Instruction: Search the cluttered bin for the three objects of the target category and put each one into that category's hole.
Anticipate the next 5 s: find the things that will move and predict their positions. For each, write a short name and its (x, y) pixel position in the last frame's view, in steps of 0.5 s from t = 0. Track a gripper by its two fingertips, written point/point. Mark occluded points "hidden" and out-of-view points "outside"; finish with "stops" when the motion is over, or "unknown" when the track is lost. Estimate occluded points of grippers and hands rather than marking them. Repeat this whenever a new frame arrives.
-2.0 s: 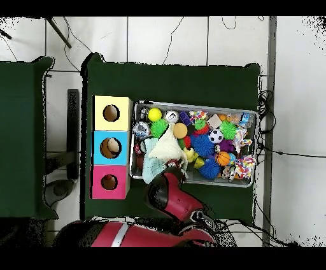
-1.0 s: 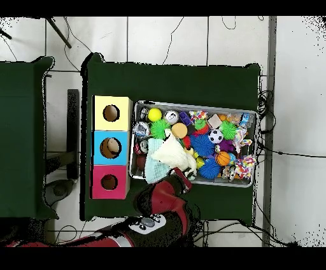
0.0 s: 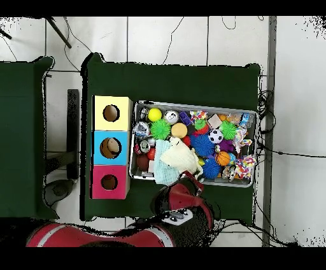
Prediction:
cream knitted cloth: (180, 156) (181, 158) (180, 157) (175, 154) (167, 154) (158, 156) (153, 158) stops
light blue cloth: (169, 162) (170, 164) (169, 164) (164, 163) (155, 163) (148, 164) (145, 165) stops
gripper: (203, 175)/(203, 175) (203, 175)/(203, 175) (201, 175)/(201, 175) (191, 170)/(191, 170) (170, 172)/(170, 172) (156, 172)/(156, 172) (147, 171)/(147, 171) stops

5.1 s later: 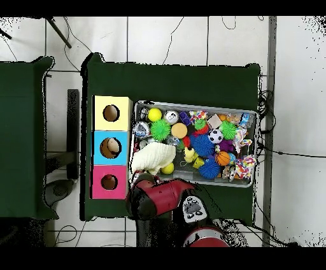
gripper: (147, 170)/(147, 170) (148, 171)/(148, 171) (147, 170)/(156, 173) (148, 170)/(157, 173) (149, 169)/(158, 174) (155, 165)/(164, 170) (157, 165)/(166, 169) (164, 166)/(173, 170) (176, 161)/(185, 166) (184, 154)/(192, 159) (181, 150)/(189, 154)

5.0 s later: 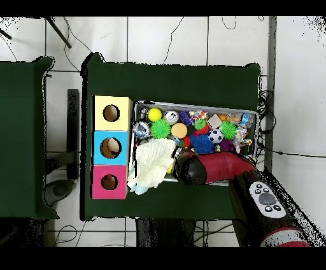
gripper: (180, 150)/(189, 154) (179, 148)/(188, 152) (178, 146)/(187, 150) (180, 148)/(189, 151) (185, 149)/(194, 151) (187, 149)/(197, 151) (184, 152)/(193, 154) (186, 153)/(195, 155) (188, 153)/(197, 154) (188, 154)/(198, 154) (197, 154)/(198, 154)

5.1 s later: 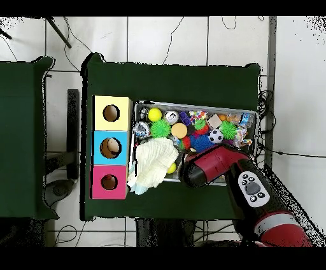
yellow plush toy: (193, 155) (194, 155) (191, 155) (174, 156) (143, 177) (127, 194) (129, 200) (126, 201) (121, 202) (115, 203) (114, 203)
gripper: (197, 154)/(198, 154) (196, 155)/(197, 155) (190, 155)/(191, 155) (175, 157)/(177, 157) (144, 178)/(145, 178) (130, 193)/(131, 193) (132, 202)/(133, 202) (129, 201)/(131, 201) (124, 202)/(125, 202) (117, 205)/(118, 205) (116, 202)/(117, 202)

